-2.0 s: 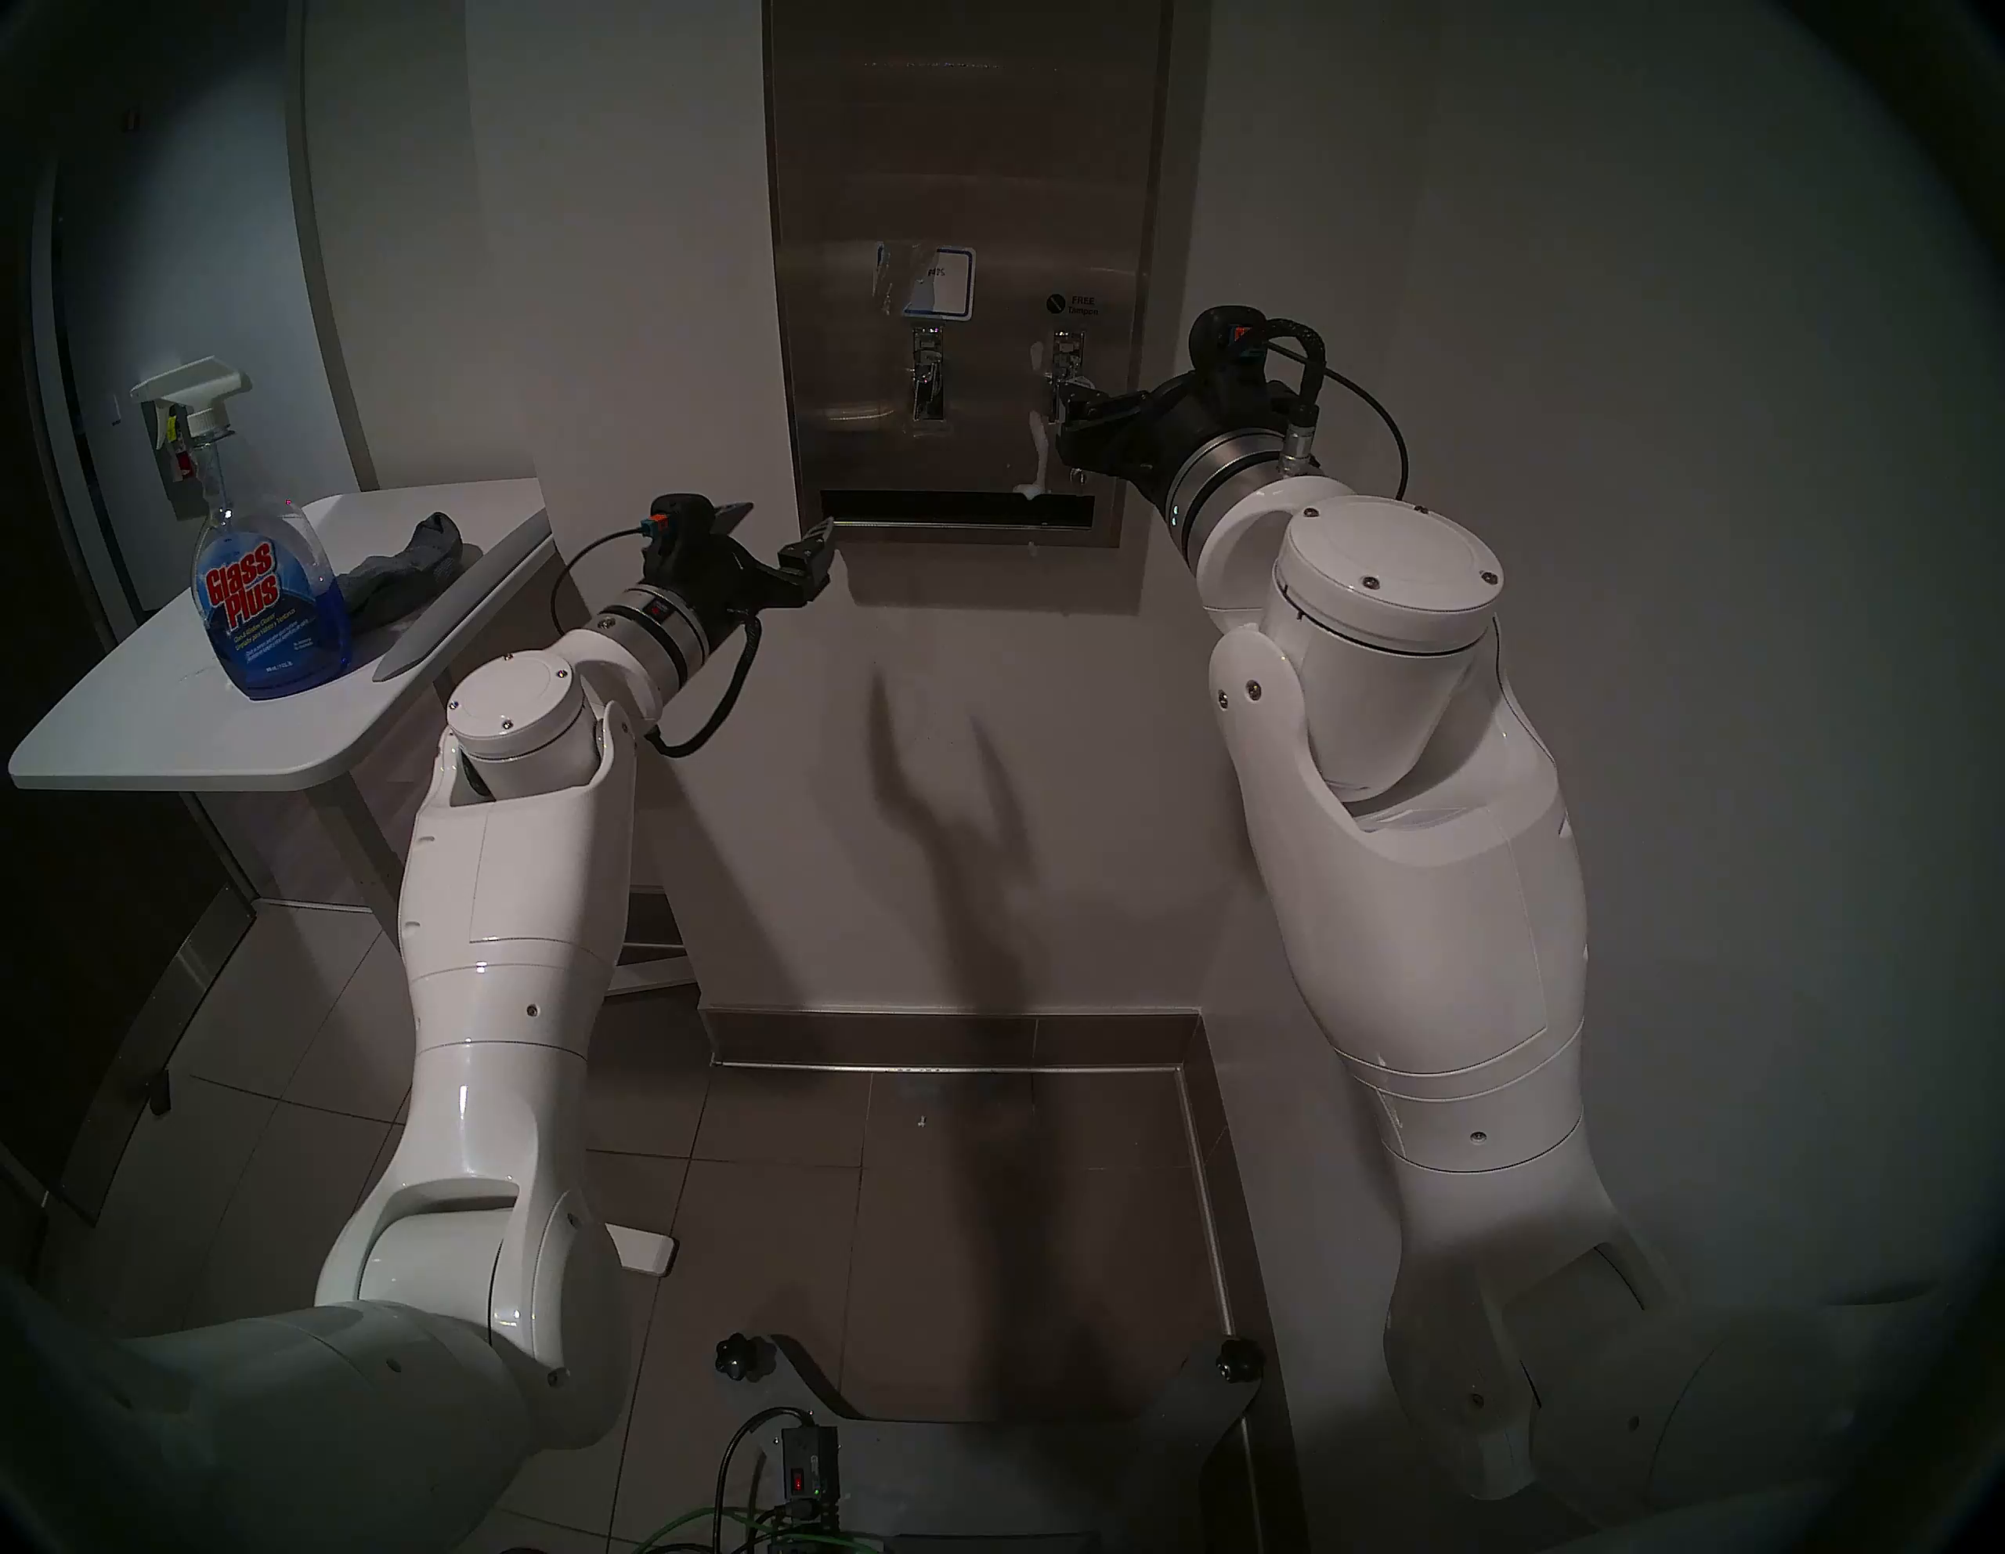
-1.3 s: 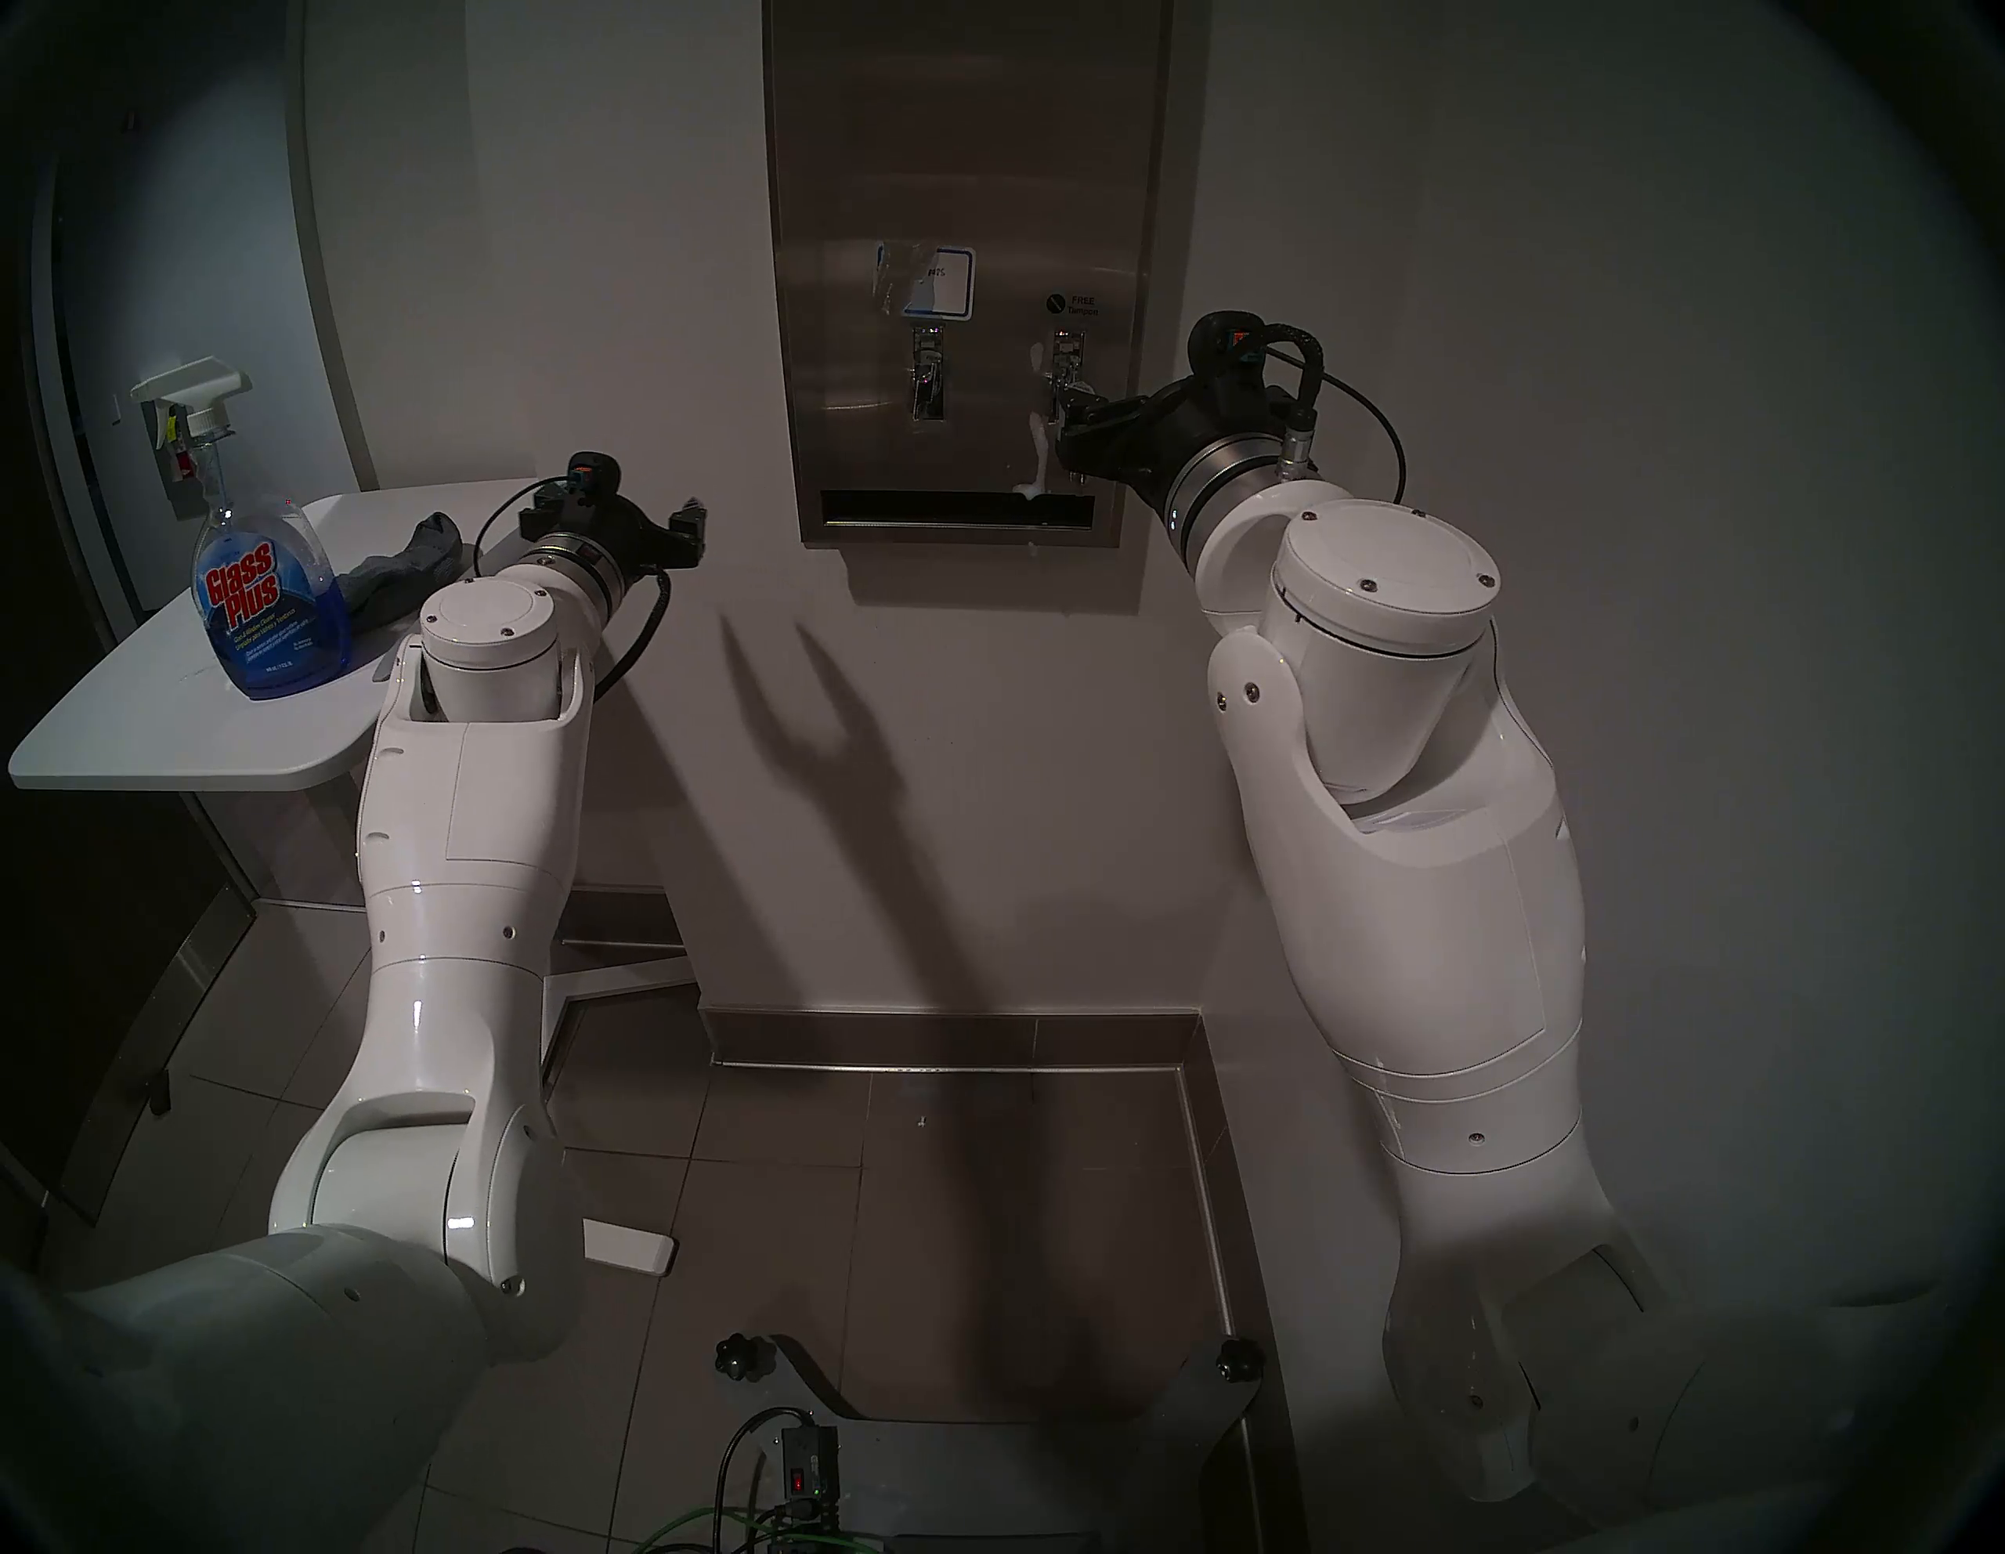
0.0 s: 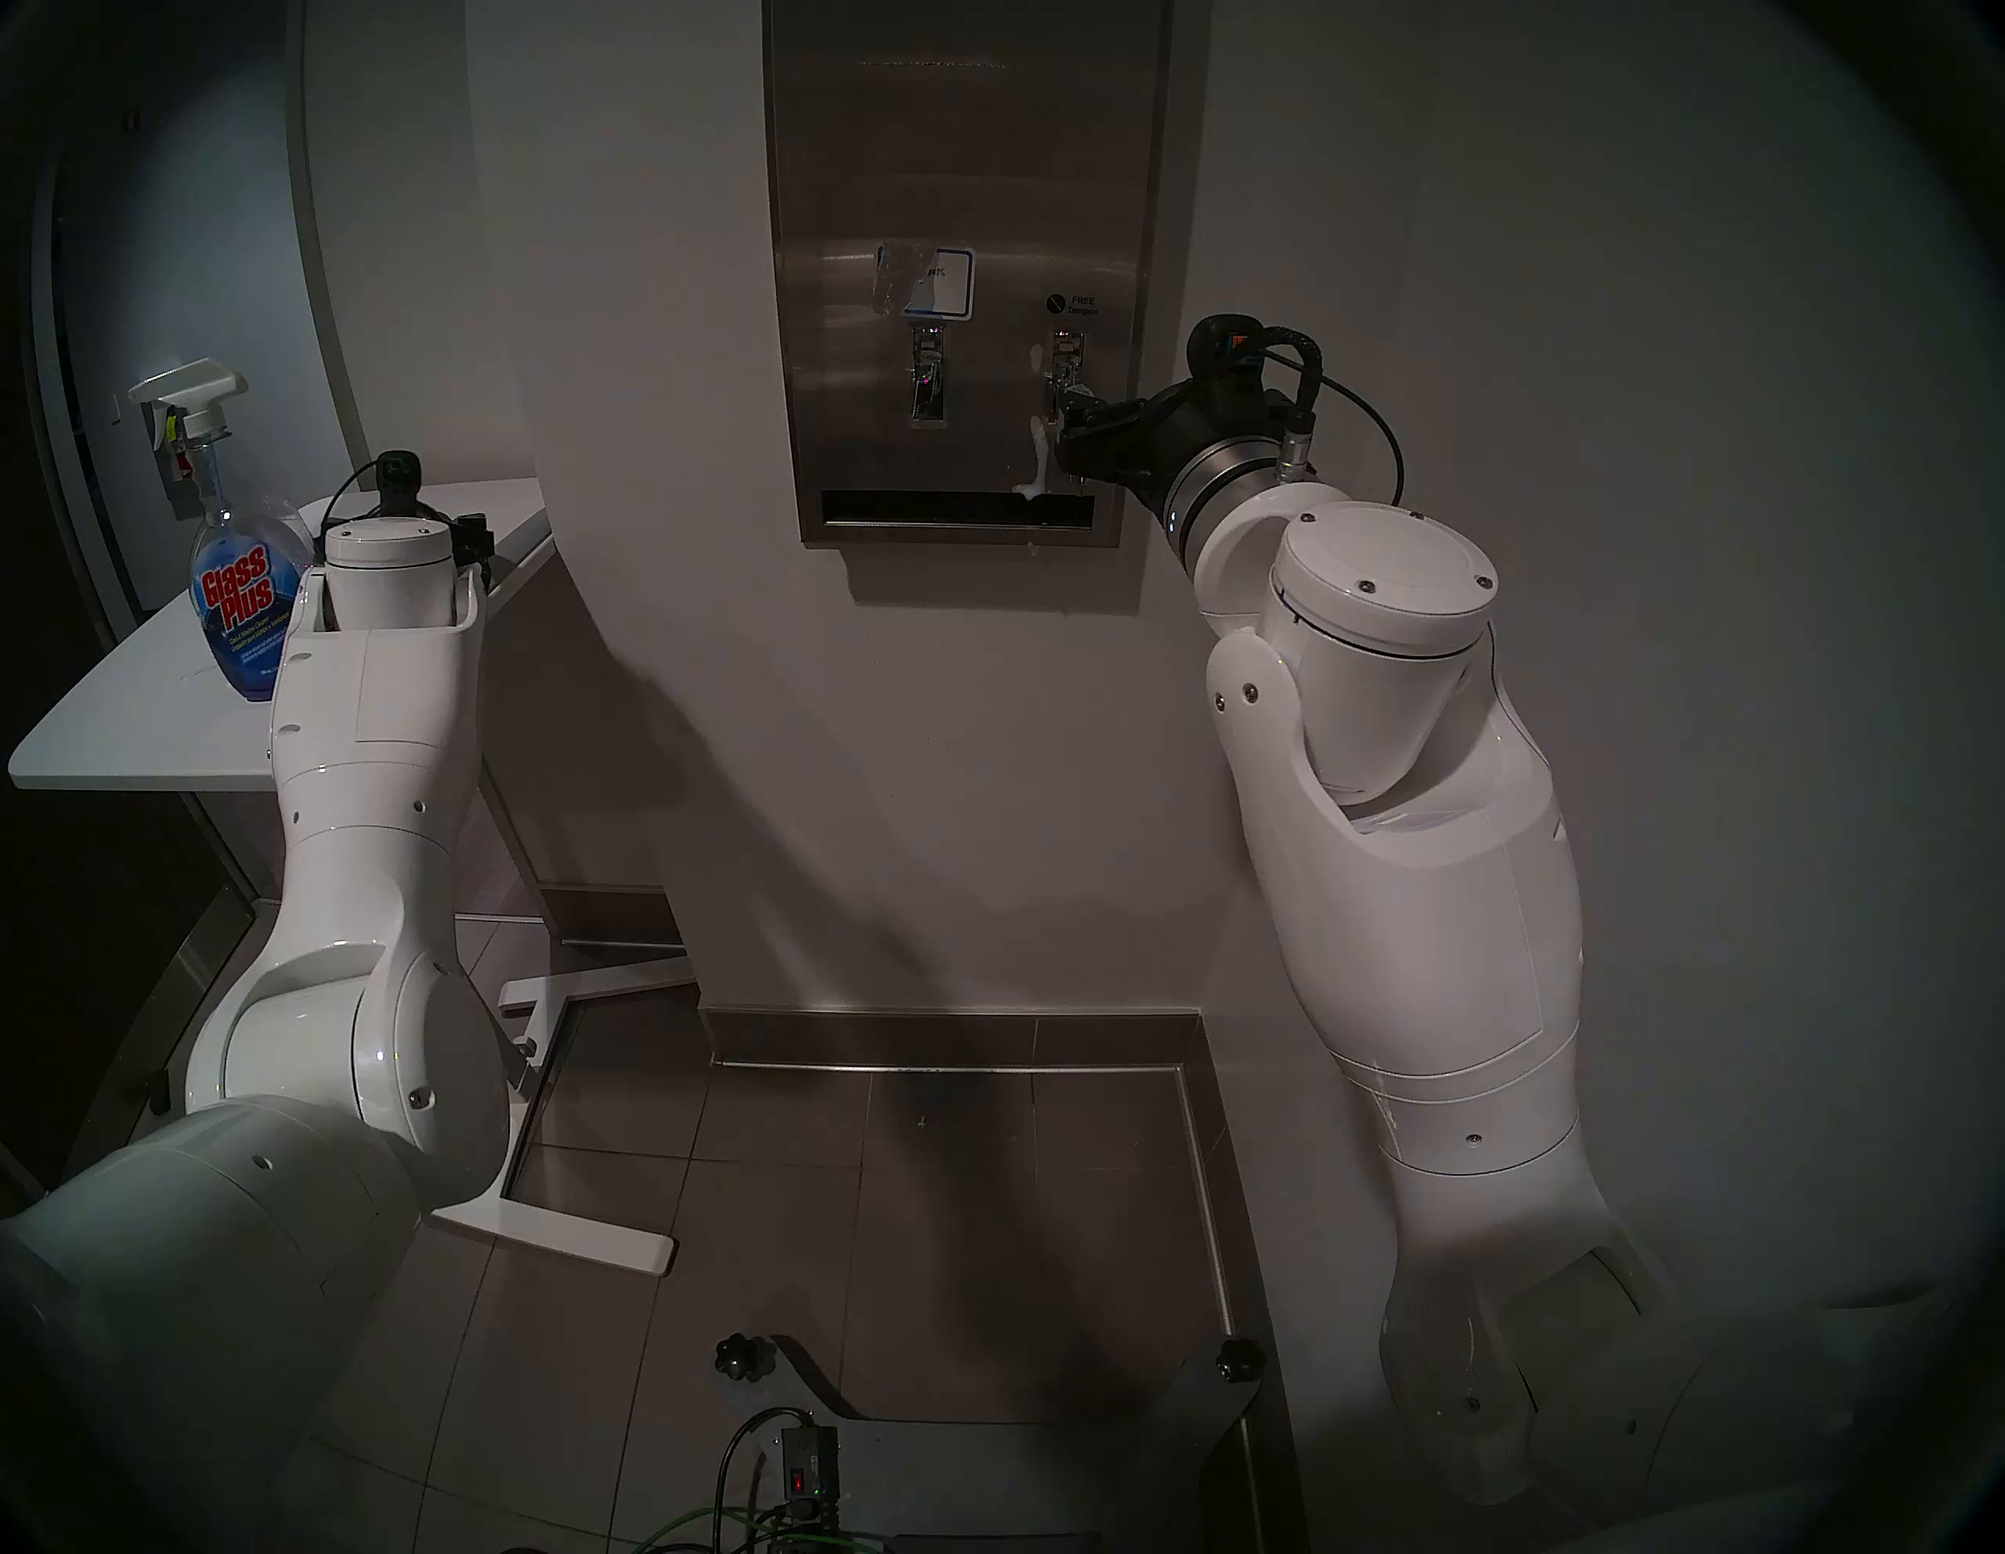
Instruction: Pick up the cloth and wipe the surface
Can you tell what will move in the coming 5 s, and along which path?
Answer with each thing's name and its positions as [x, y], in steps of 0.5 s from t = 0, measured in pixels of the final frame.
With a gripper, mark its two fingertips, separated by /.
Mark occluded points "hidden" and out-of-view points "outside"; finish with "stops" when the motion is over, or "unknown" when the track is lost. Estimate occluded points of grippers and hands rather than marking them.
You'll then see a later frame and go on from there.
gray cloth: hidden hidden [412, 559] [482, 471] [629, 413] [770, 419] [819, 440] stops
robot's left gripper: [353, 527]/[445, 525] [344, 573]/[430, 556] [392, 566]/[397, 565] [460, 438]/[464, 438] [590, 300]/[594, 300] [751, 341]/[755, 340] [782, 348]/[785, 348] stops
robot's right gripper: [1219, 406]/[1101, 407] [1219, 406]/[1101, 406] [1219, 406]/[1101, 406] [1219, 407]/[1101, 407] [1219, 407]/[1101, 407] [1219, 408]/[1101, 408] [1219, 408]/[1101, 407] [1219, 406]/[1101, 406] [1202, 410]/[1085, 410] [1107, 421]/[992, 426] [1023, 436]/[908, 448]

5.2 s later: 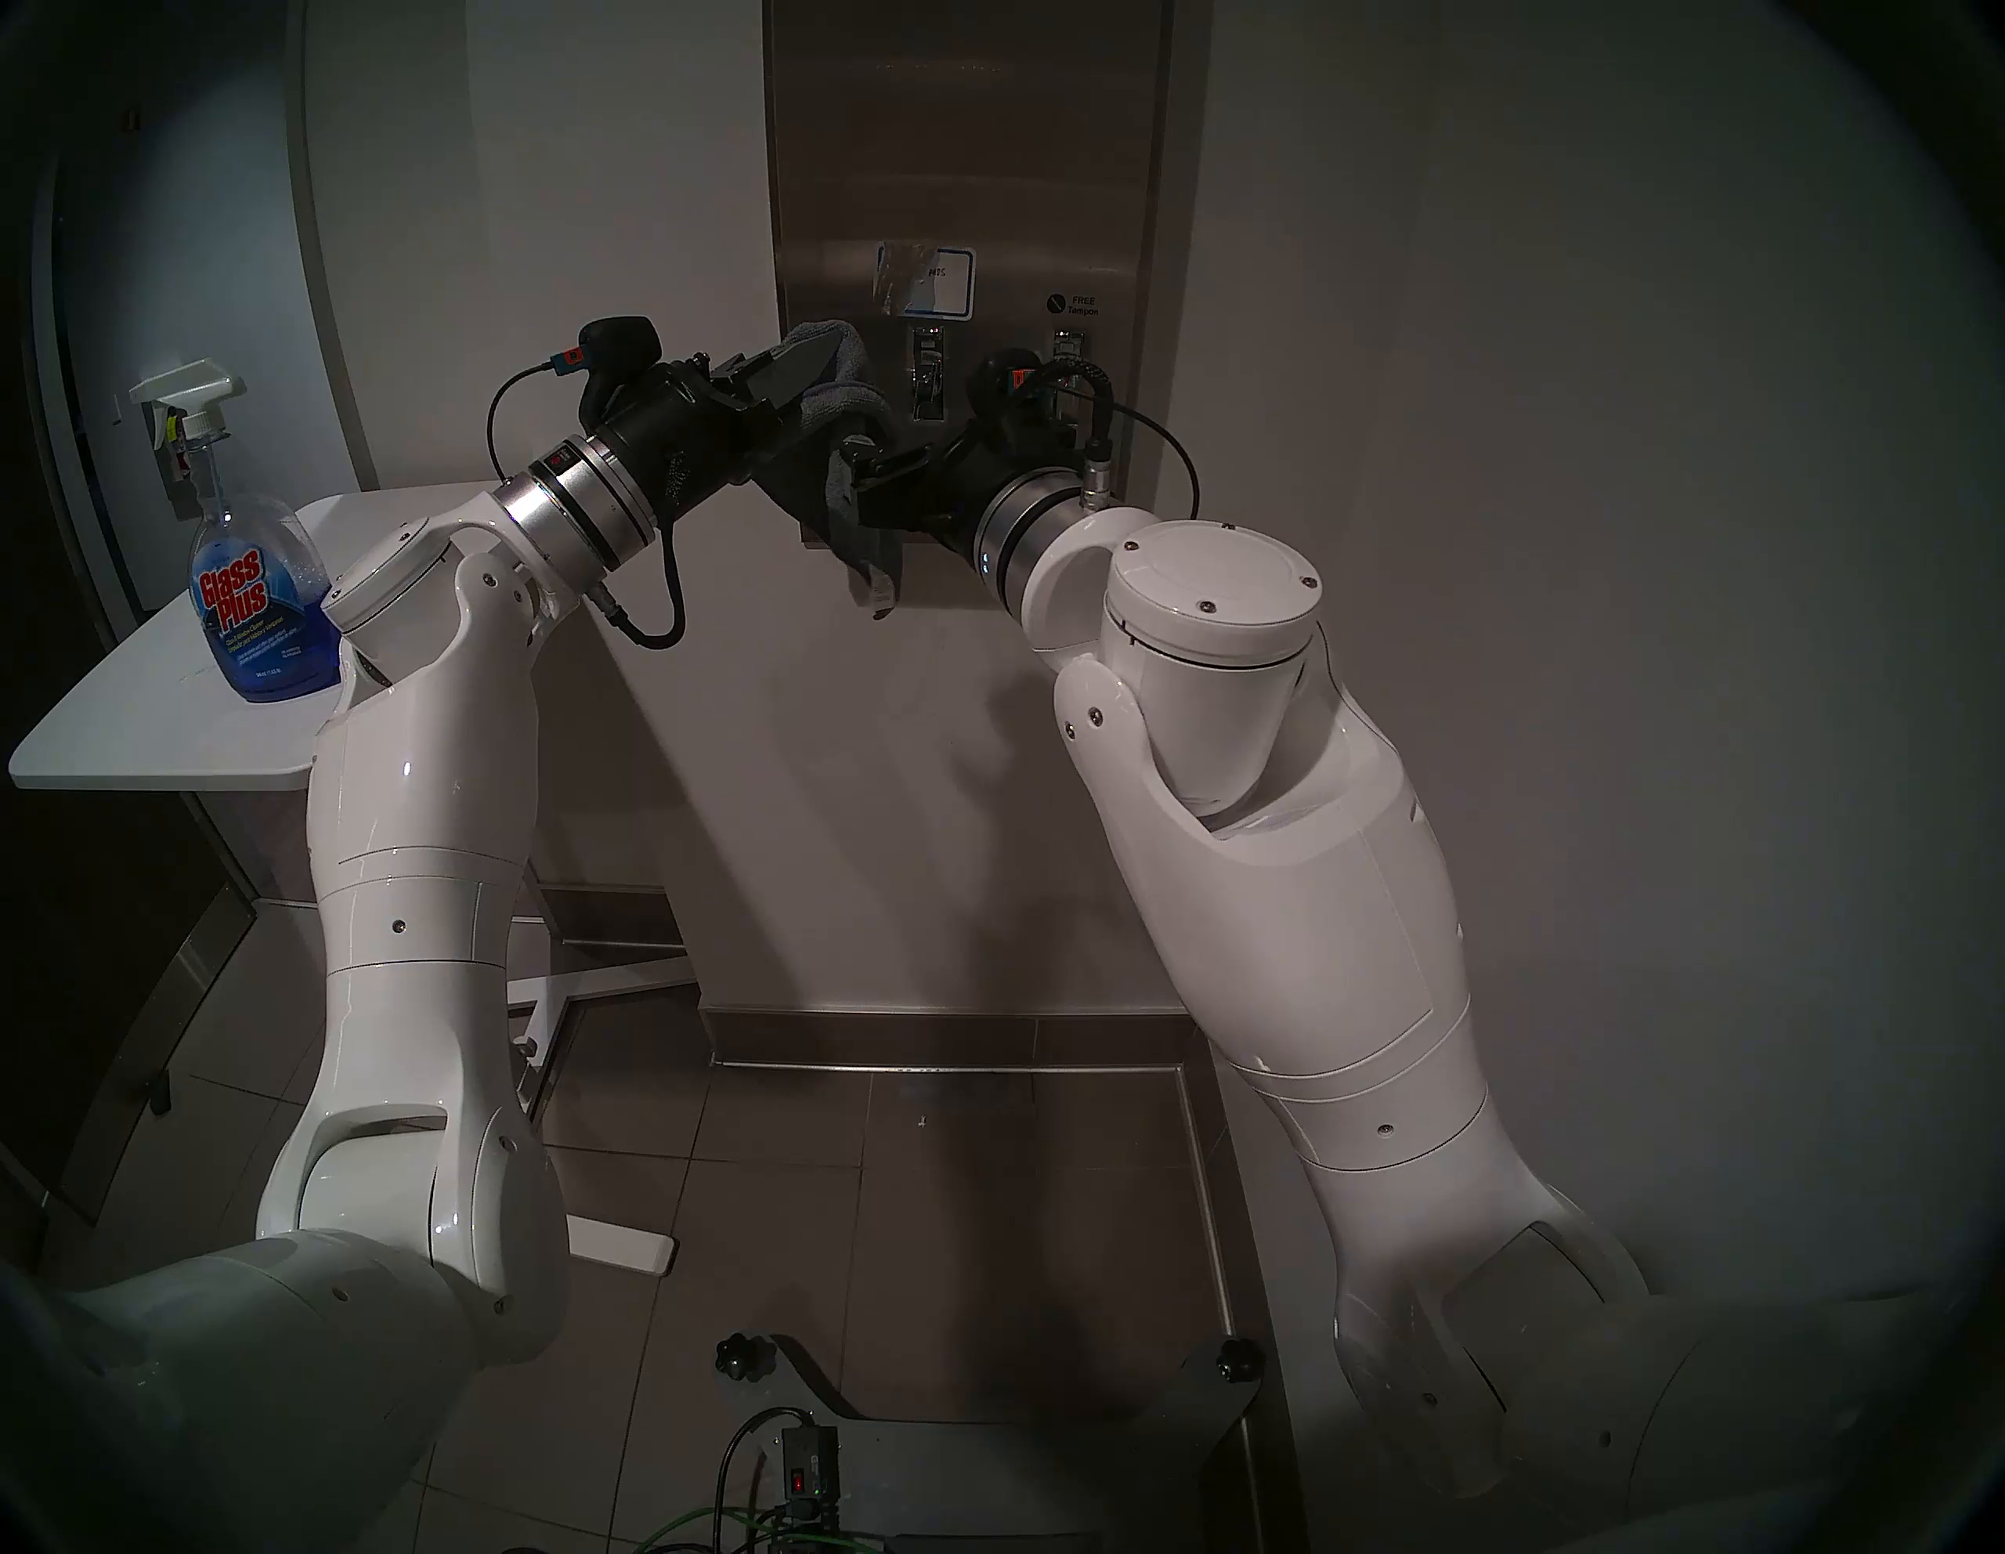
gray cloth: [830, 451] [843, 448] [847, 445] [851, 442] [855, 439] [913, 439] [971, 439] [1032, 419] [1064, 406] [1052, 403] [1045, 410]
robot's left gripper: [786, 360]/[789, 360] [806, 364]/[808, 364] [831, 366]/[833, 366] [800, 376]/[803, 375] [793, 381]/[795, 380] [737, 417]/[793, 398] [694, 416]/[755, 394] [623, 431]/[683, 401] [607, 434]/[666, 402] stops
robot's right gripper: [996, 439]/[882, 454] [944, 458]/[832, 477] [923, 482]/[816, 502] [958, 458]/[849, 473] [922, 464]/[920, 464] [958, 471]/[956, 472] [1034, 450]/[1031, 450] [1124, 438]/[1122, 438] [1091, 419]/[1088, 419] [1066, 400]/[1064, 400] [1060, 425]/[1057, 425]

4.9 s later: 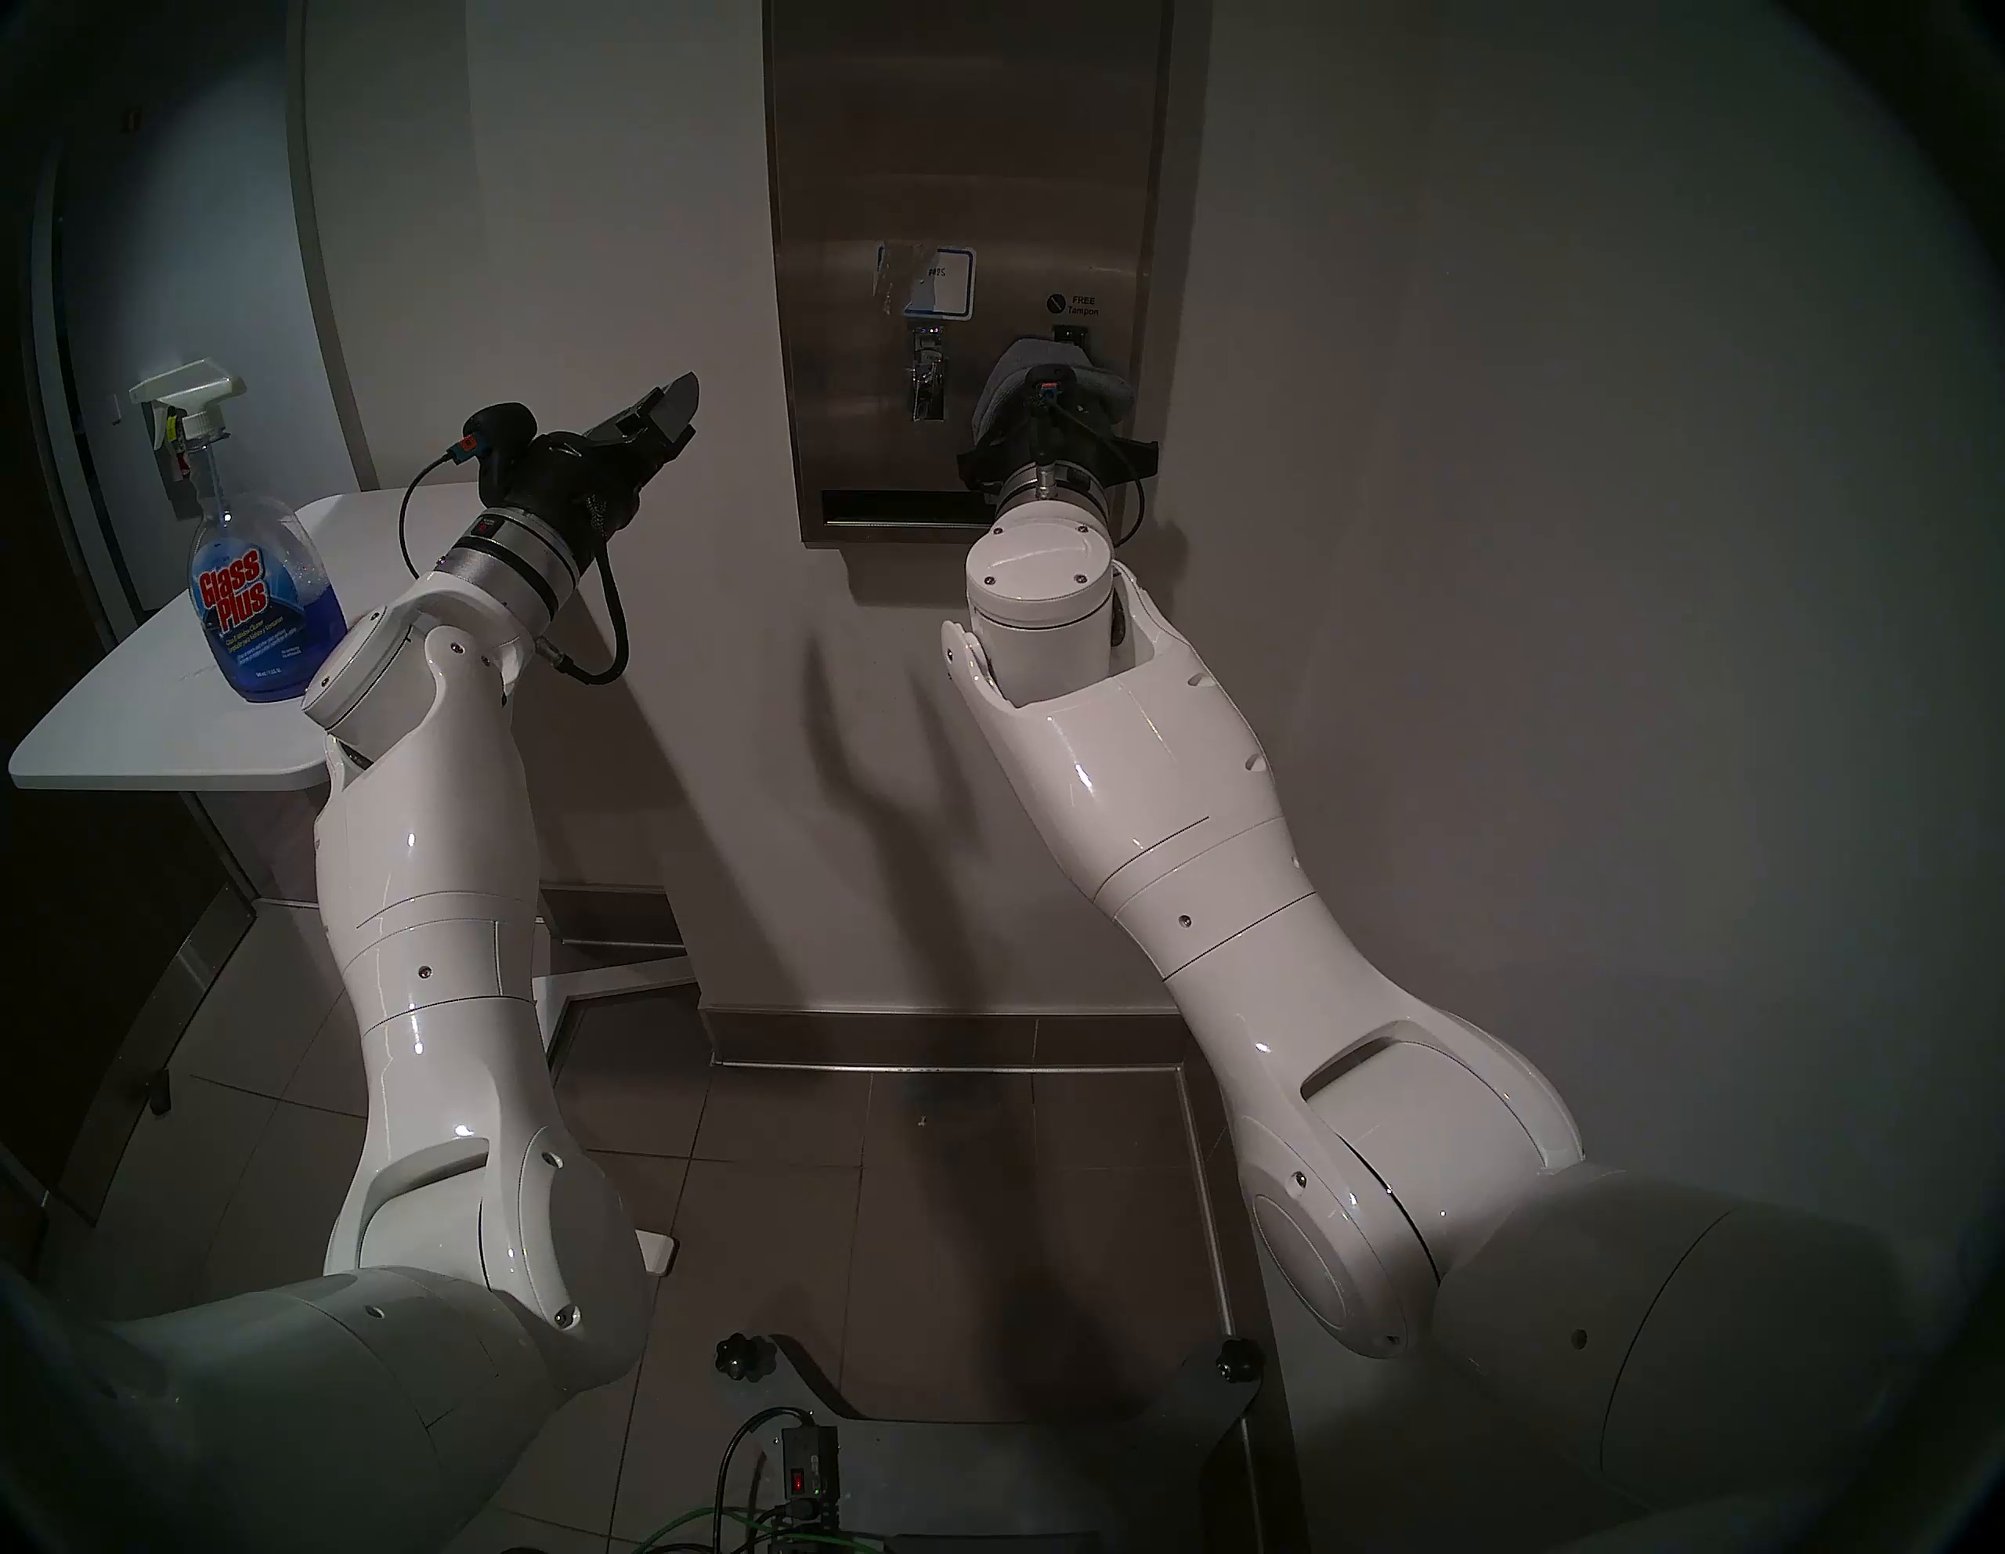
gray cloth: [1043, 401] [1052, 448] [1071, 471] [1068, 469] [1038, 463] [1009, 447] [1031, 439] [1064, 437] [1109, 432] [1136, 429] [1126, 425]
robot's right gripper: [1060, 421]/[1058, 421] [1066, 477]/[1064, 477] [1092, 523]/[1090, 523] [1092, 503]/[1089, 503] [1035, 502]/[1032, 502] [975, 474]/[972, 474] [1052, 469]/[1049, 469] [1094, 456]/[1092, 456] [1135, 450]/[1133, 450] [1176, 450]/[1174, 450] [1128, 450]/[1126, 450]

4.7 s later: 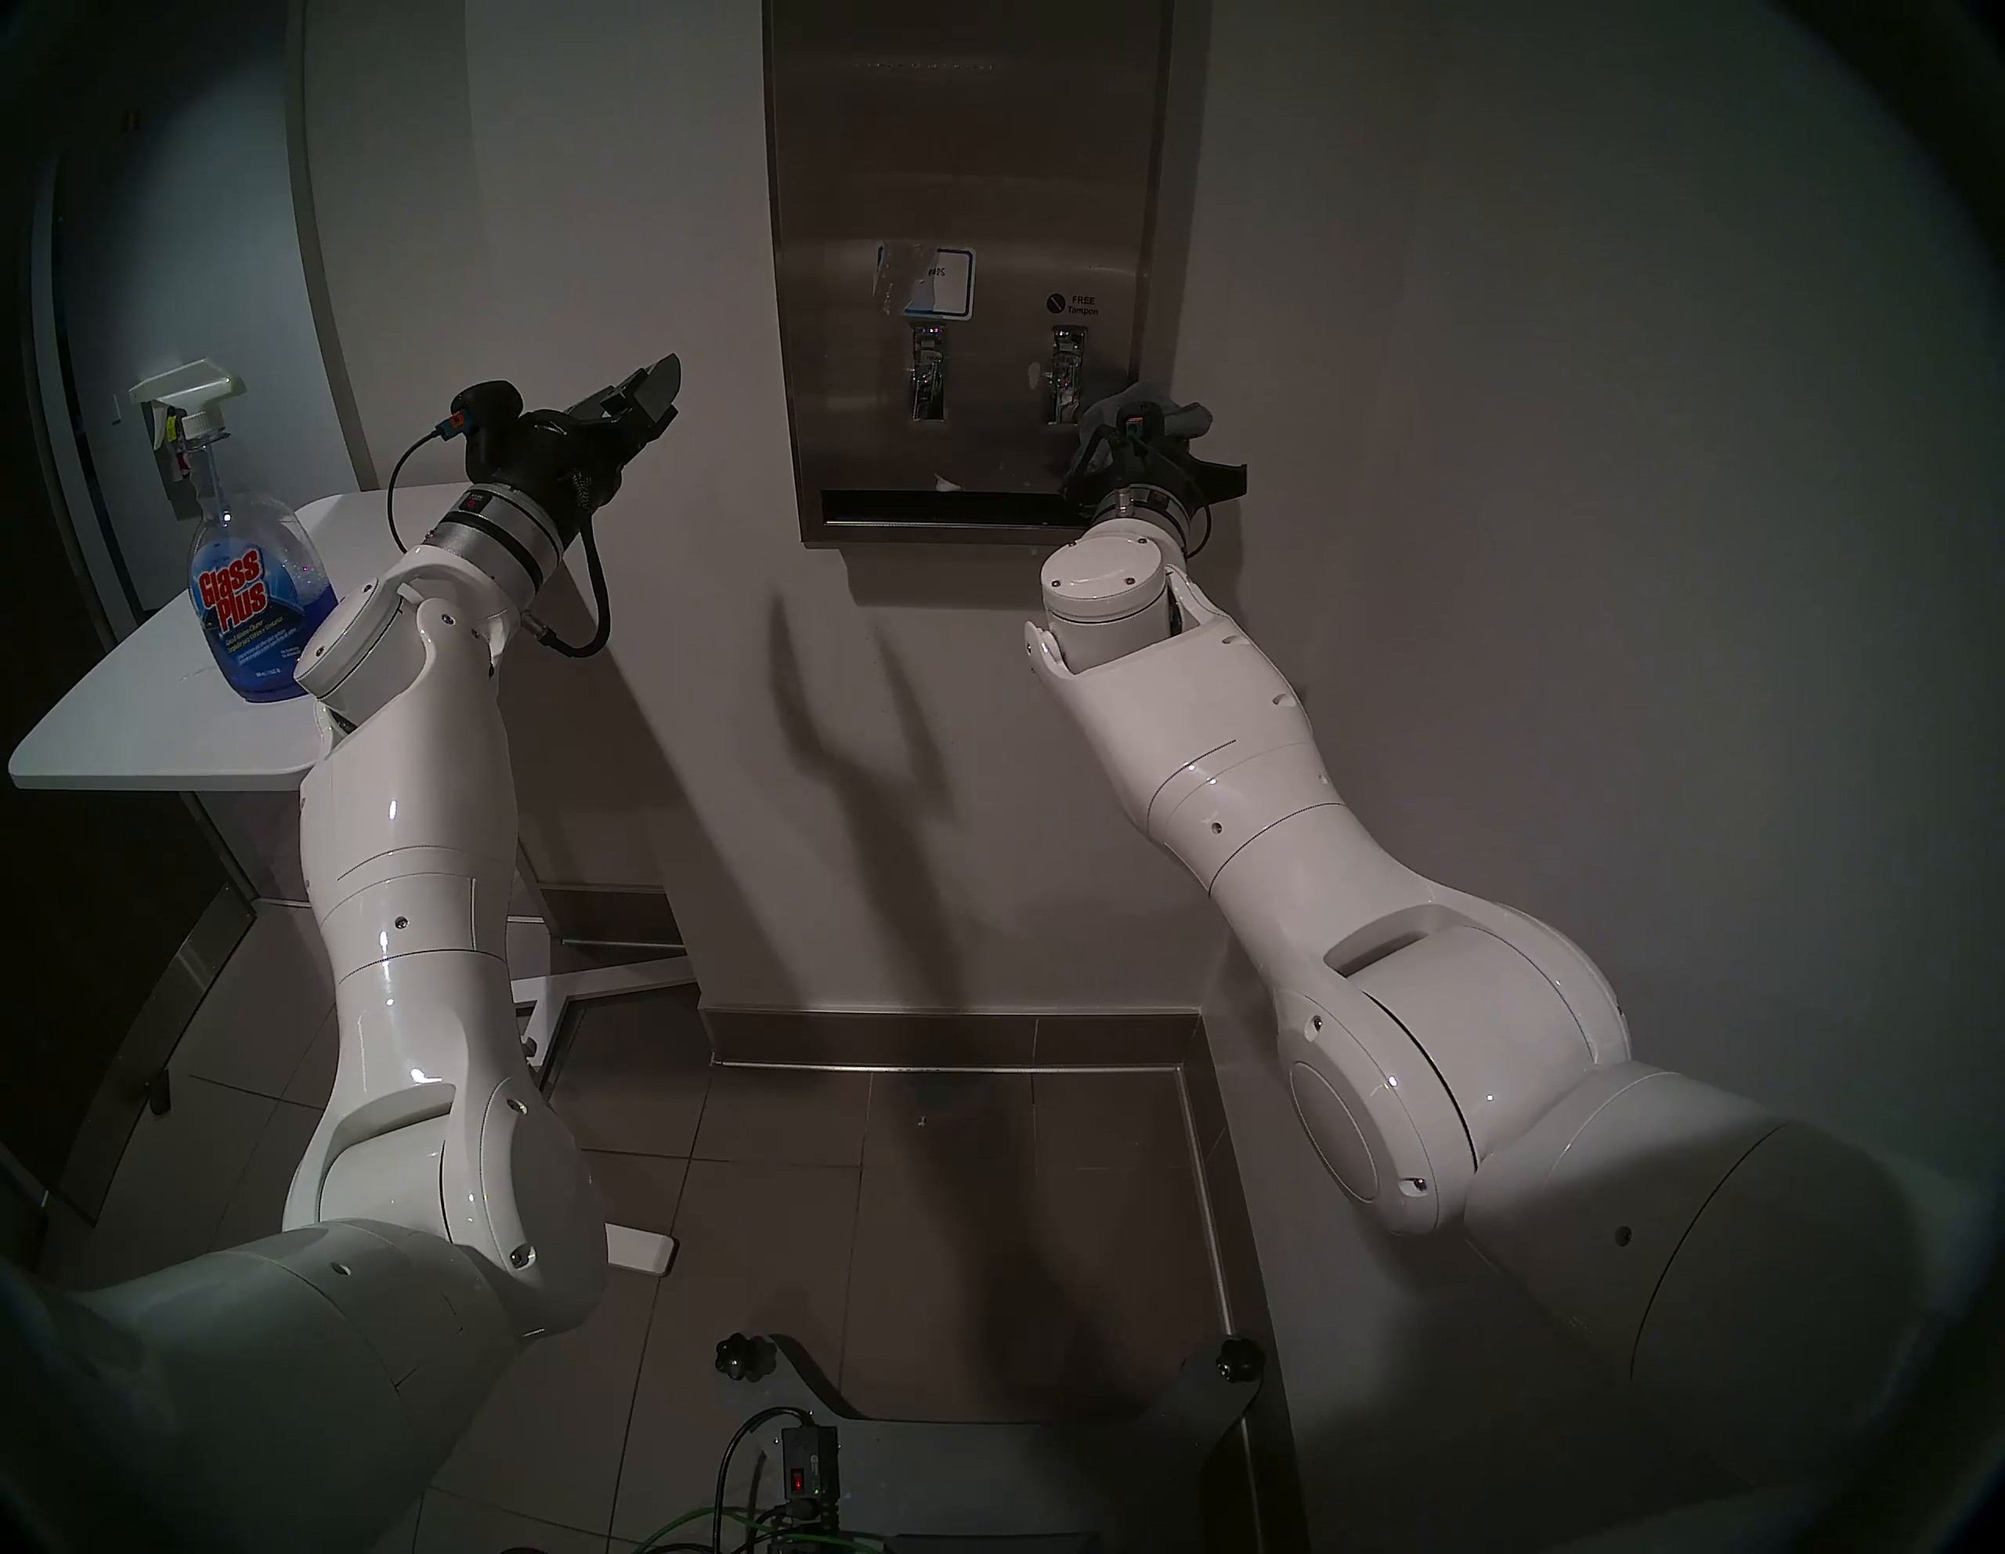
gray cloth: [1137, 429] [1119, 421] [1103, 430] [1087, 442] [1021, 446] [943, 448] [990, 429] [1018, 429] [1034, 389] [1049, 340] [1067, 251]
robot's left gripper: [582, 410]/[644, 381] [570, 404]/[632, 375] [545, 400]/[607, 370] [548, 401]/[610, 371] [547, 398]/[610, 368] [531, 393]/[594, 363] [528, 389]/[592, 359] [538, 387]/[602, 358] [547, 391]/[611, 364] [556, 392]/[621, 364] [564, 391]/[629, 364]
robot's right gripper: [1165, 450]/[1162, 450] [1121, 451]/[1119, 451] [1103, 459]/[1101, 459] [1057, 469]/[1054, 469] [966, 489]/[964, 489] [908, 475]/[906, 475] [963, 462]/[960, 462] [994, 452]/[992, 452] [1010, 419]/[1008, 419] [1031, 358]/[1028, 358] [1065, 256]/[1062, 256]

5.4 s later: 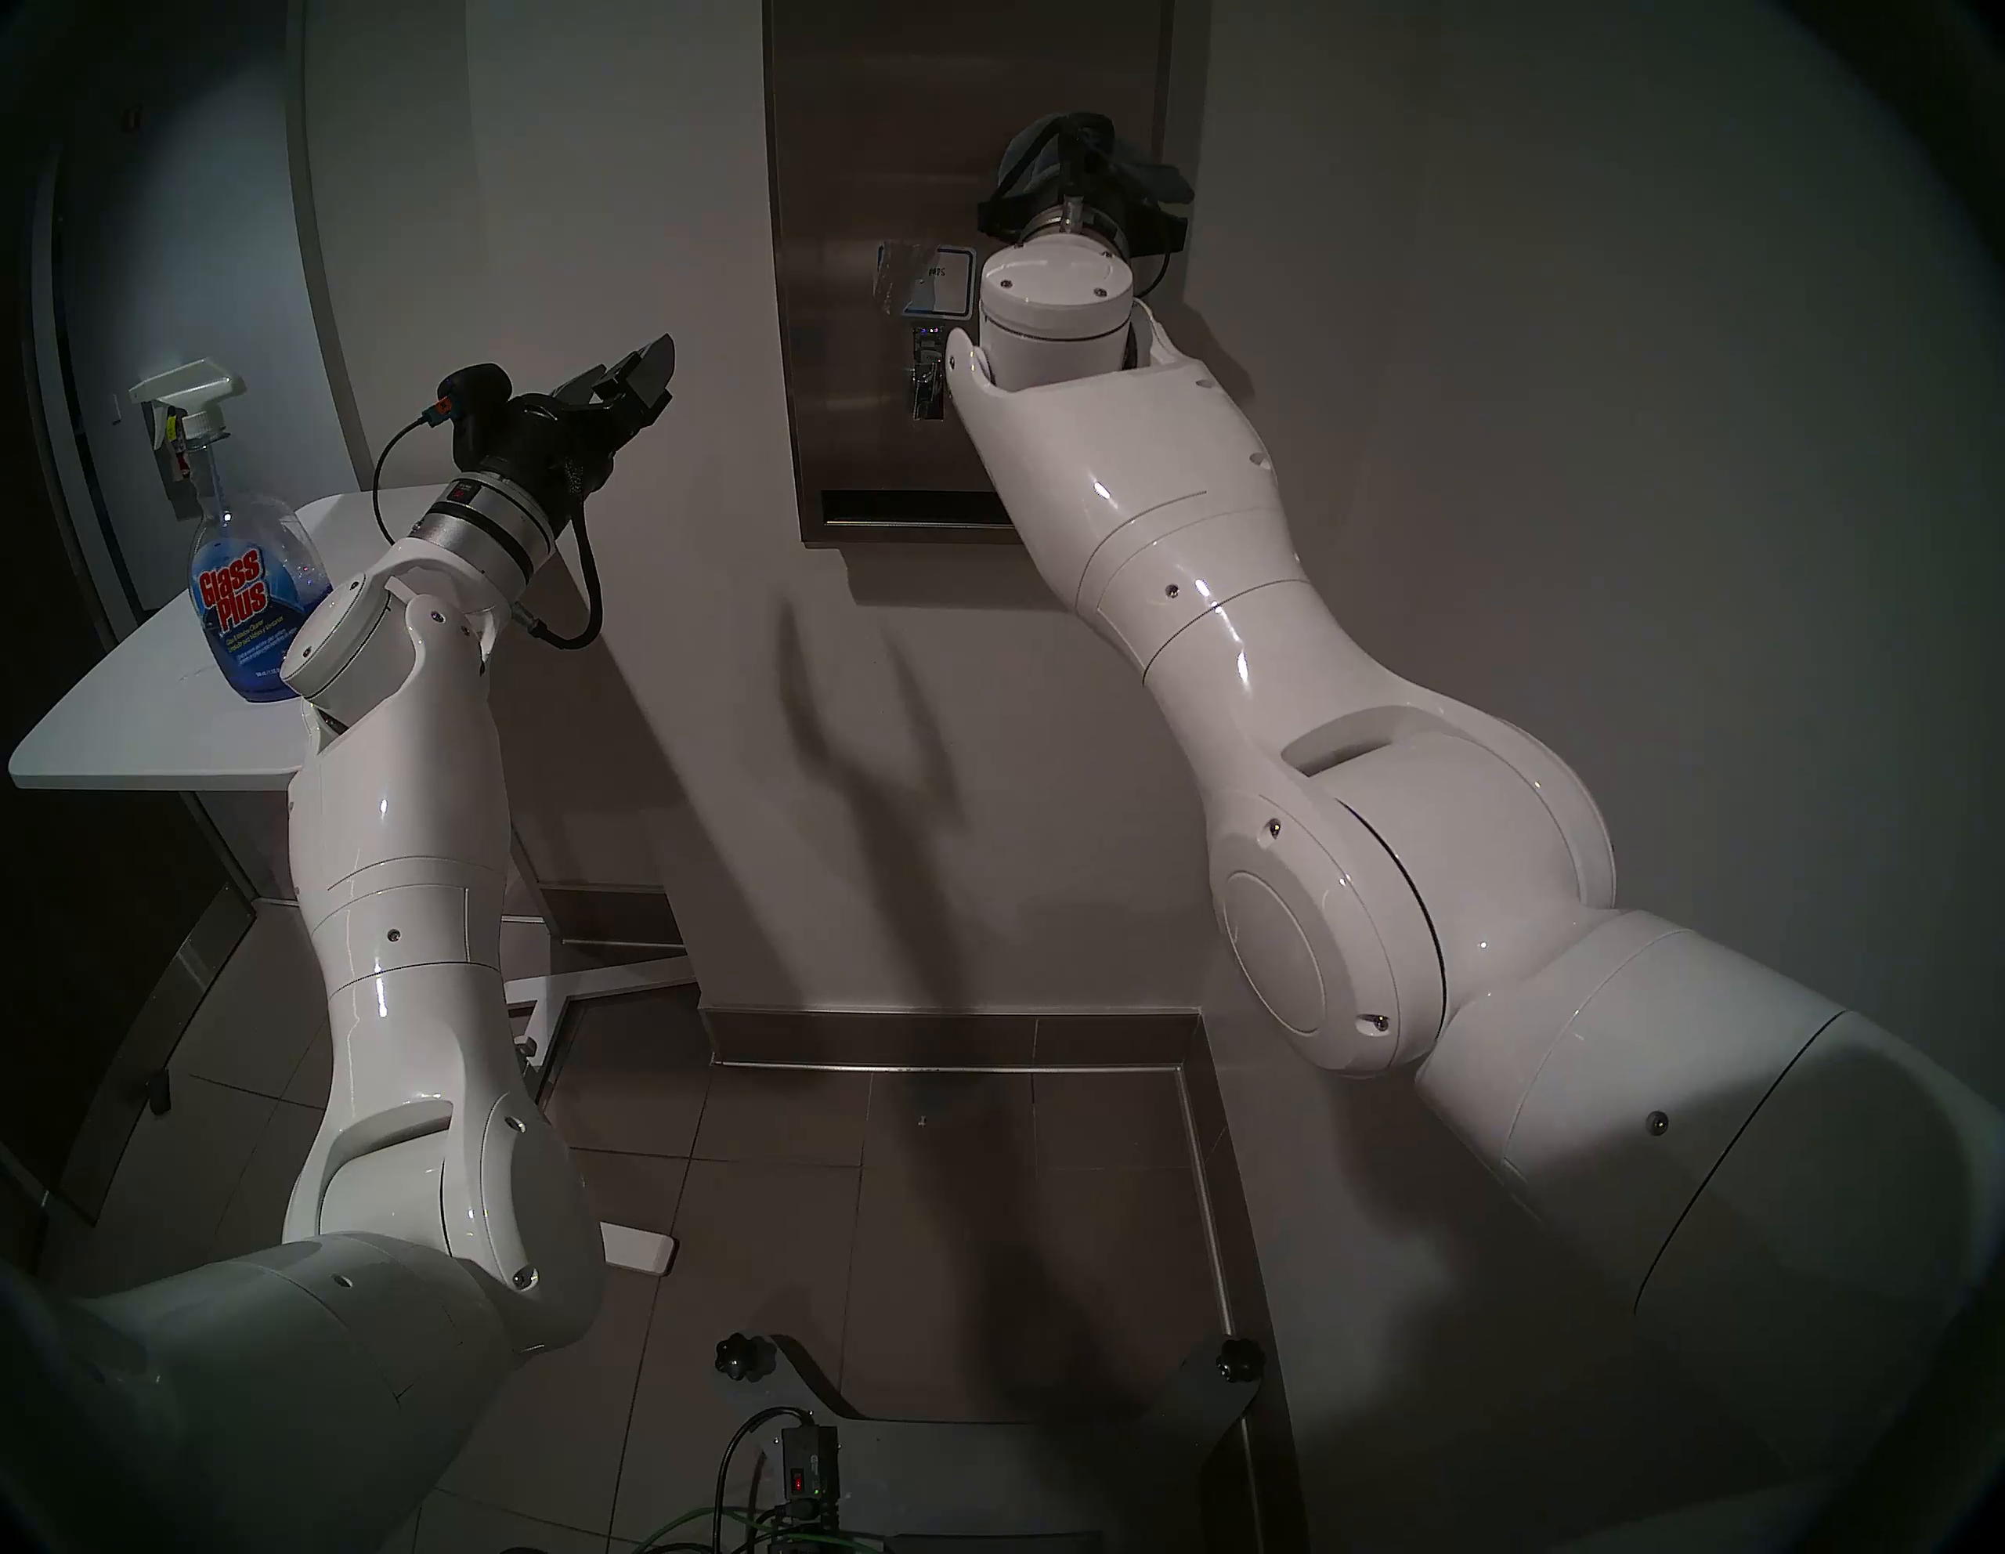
gray cloth: [1100, 179] [1028, 179] [956, 179] [1016, 179] [1073, 193] [1124, 228] [1162, 249] [1142, 211] [1122, 174] [1154, 205] [1192, 235]
robot's left gripper: [571, 390]/[636, 363] [571, 384]/[636, 357] [540, 374]/[606, 346] [551, 374]/[617, 345] [572, 379]/[638, 351] [574, 374]/[640, 346] [558, 368]/[625, 340] [569, 371]/[637, 346] [593, 369]/[662, 348] [618, 376]/[688, 358] [650, 382]/[720, 367]
robot's right gripper: [1090, 188]/[1087, 188] [1026, 157]/[1023, 157] [927, 198]/[924, 198] [964, 204]/[961, 203] [1087, 188]/[1084, 187] [1171, 266]/[1169, 265] [1140, 259]/[1137, 259] [1097, 190]/[1094, 189] [1107, 173]/[1104, 172] [1158, 229]/[1155, 228] [1180, 257]/[1177, 256]

